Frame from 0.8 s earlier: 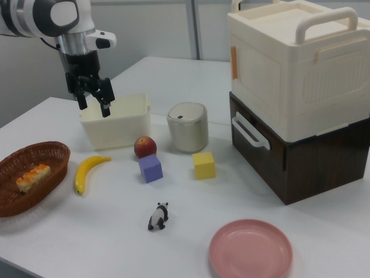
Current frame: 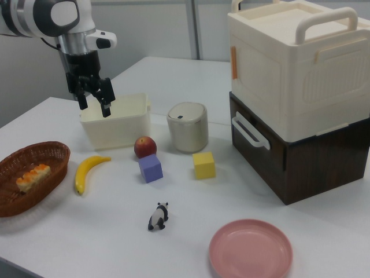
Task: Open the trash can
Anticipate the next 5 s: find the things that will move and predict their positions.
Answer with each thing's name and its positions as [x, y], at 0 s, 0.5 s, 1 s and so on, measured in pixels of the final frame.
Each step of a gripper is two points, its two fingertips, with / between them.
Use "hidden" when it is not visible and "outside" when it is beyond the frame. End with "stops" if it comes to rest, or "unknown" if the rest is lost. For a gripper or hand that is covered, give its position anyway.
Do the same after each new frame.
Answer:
gripper: [108, 116]/[87, 110] [108, 116]/[87, 110] [108, 116]/[87, 110] [108, 116]/[87, 110] [108, 116]/[87, 110] [106, 118]/[89, 112] [102, 114]/[102, 114] [131, 104]/[131, 103] [165, 102]/[164, 102] [176, 106]/[175, 106] [178, 106]/[177, 105]

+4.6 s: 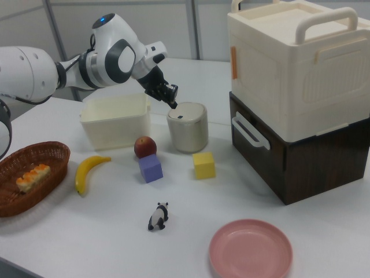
small beige trash can: [188, 127] [188, 127] [188, 127] [188, 127] [188, 127] [188, 127] [188, 127] [188, 127] [188, 127] [188, 123] [188, 118]
gripper: [177, 107]/[176, 107] [178, 106]/[178, 106] [183, 107]/[182, 106] [184, 112]/[183, 112] [185, 115]/[184, 115] [185, 116]/[184, 116] [186, 116]/[185, 116] [186, 116]/[185, 117] [186, 116]/[185, 116] [178, 92]/[177, 92] [145, 98]/[144, 97]

